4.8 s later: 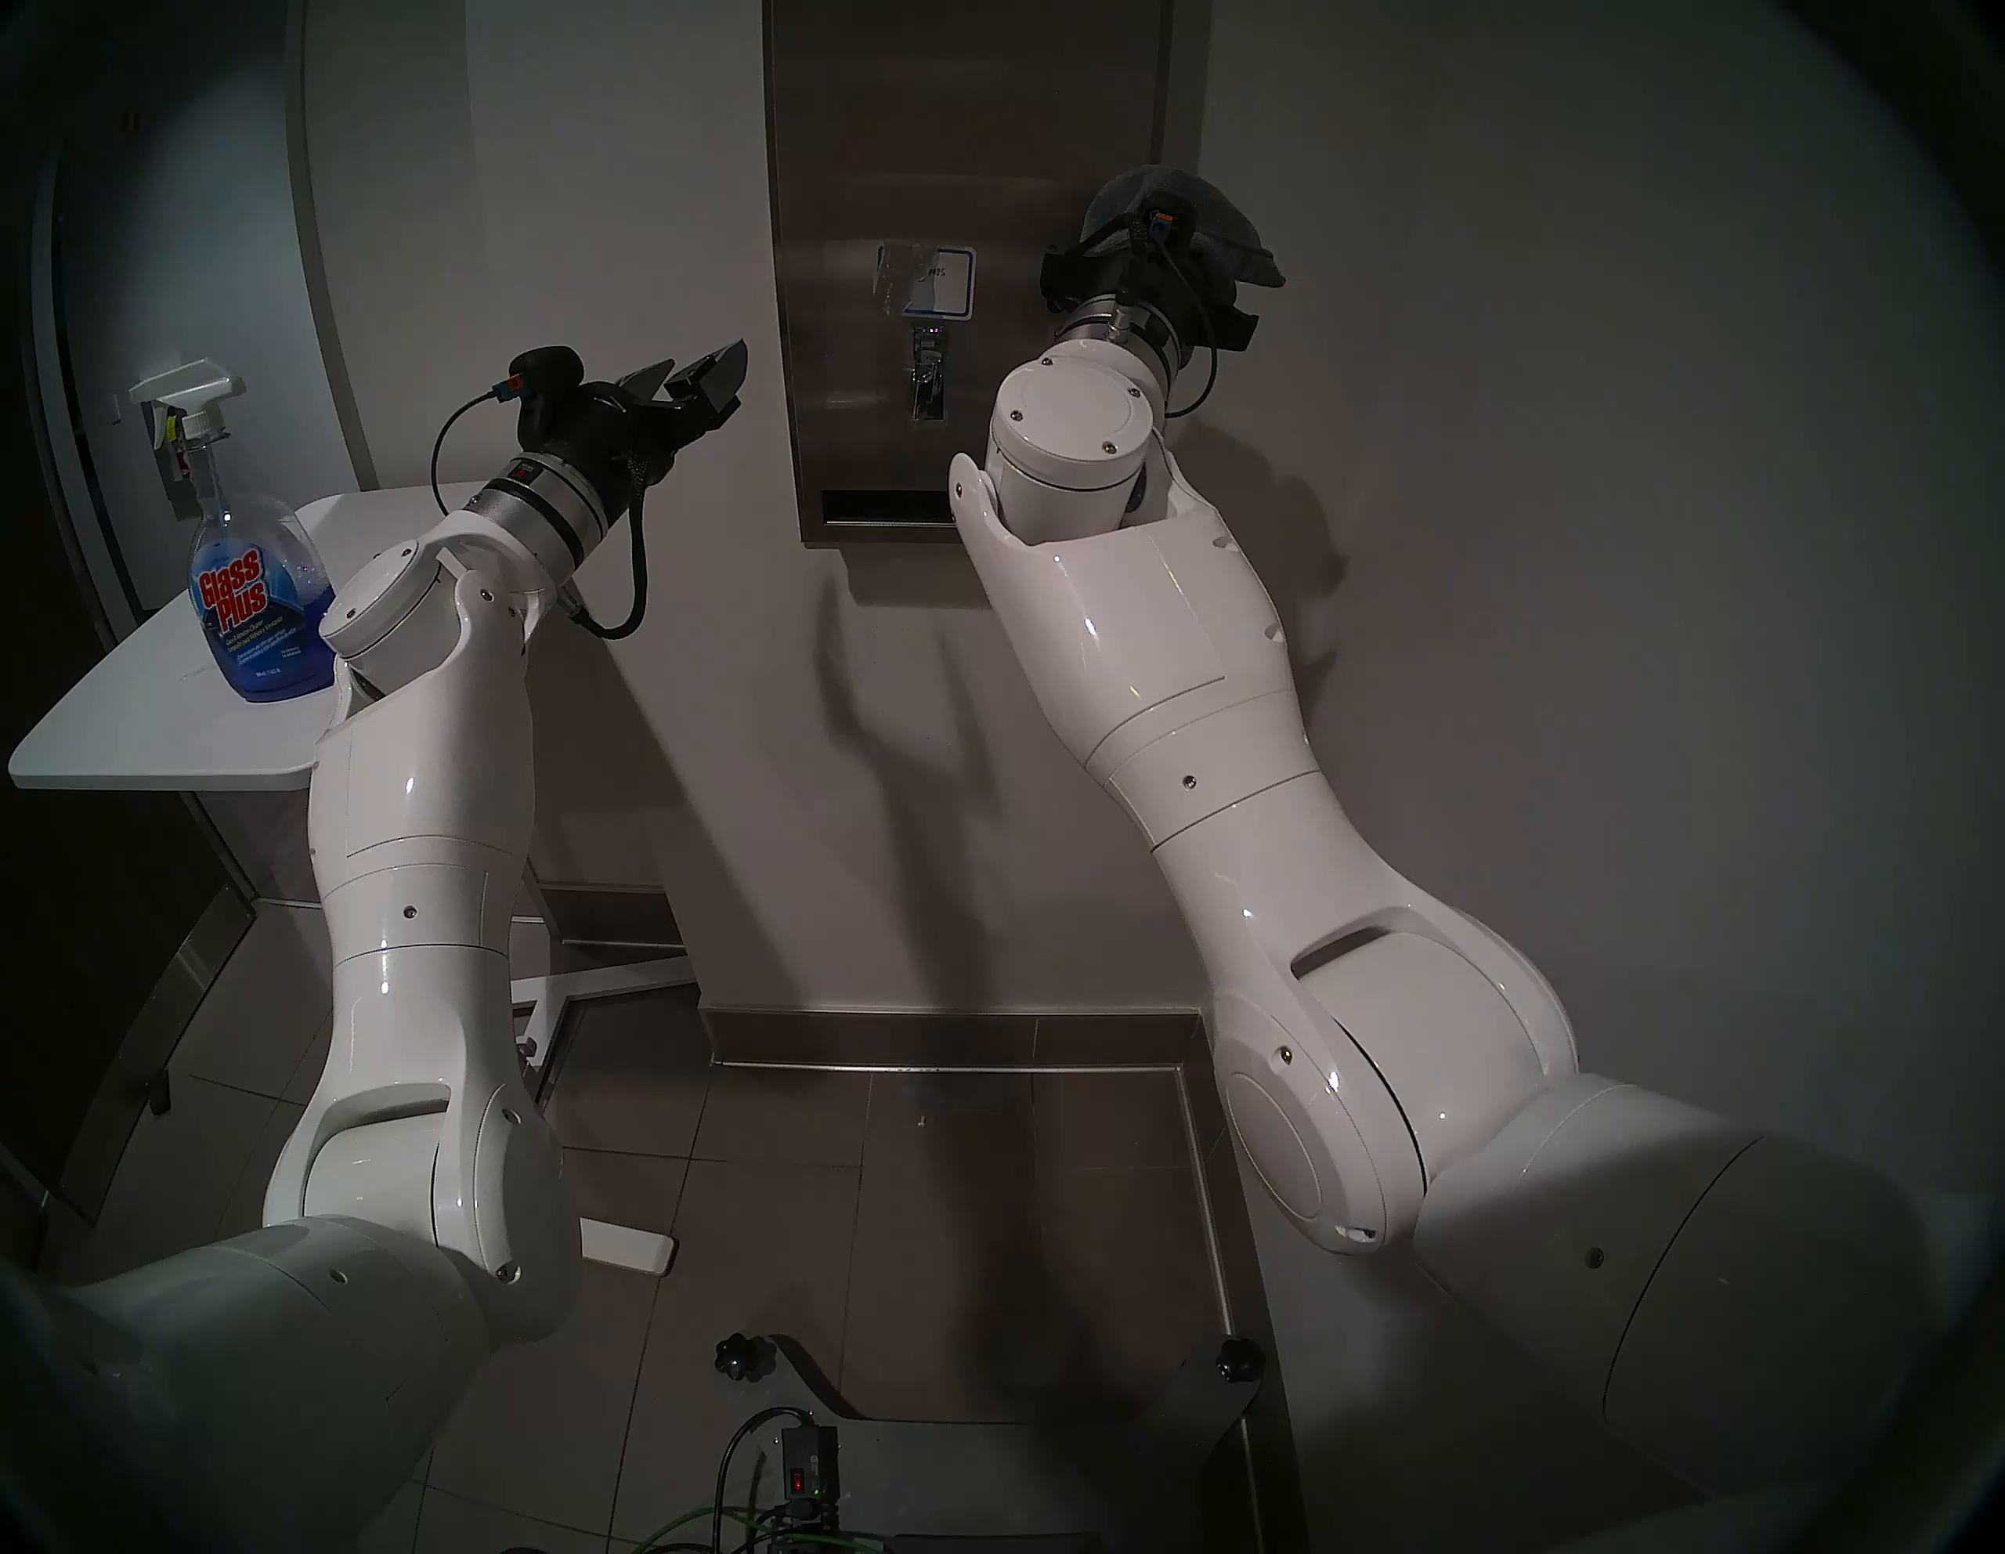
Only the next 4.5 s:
gray cloth: [1181, 235] [1157, 229] [1014, 217] [877, 248] [846, 334] [815, 421] [798, 479] [802, 495] [786, 489] [774, 461]
robot's left gripper: [640, 382]/[710, 365] [663, 388]/[732, 373] [682, 398]/[751, 385] [676, 358]/[745, 345] [650, 301]/[714, 293] [622, 280]/[661, 264] [626, 353]/[630, 306] [700, 404]/[698, 344] [674, 370]/[657, 305] [689, 444]/[666, 378]
robot's right gripper: [1171, 252]/[1168, 251] [1192, 257]/[1189, 256] [1019, 232]/[1015, 232] [870, 267]/[866, 267] [857, 350]/[853, 350] [848, 407]/[844, 408] [861, 481]/[857, 483] [860, 464]/[857, 465] [841, 460]/[838, 461] [830, 426]/[827, 427]

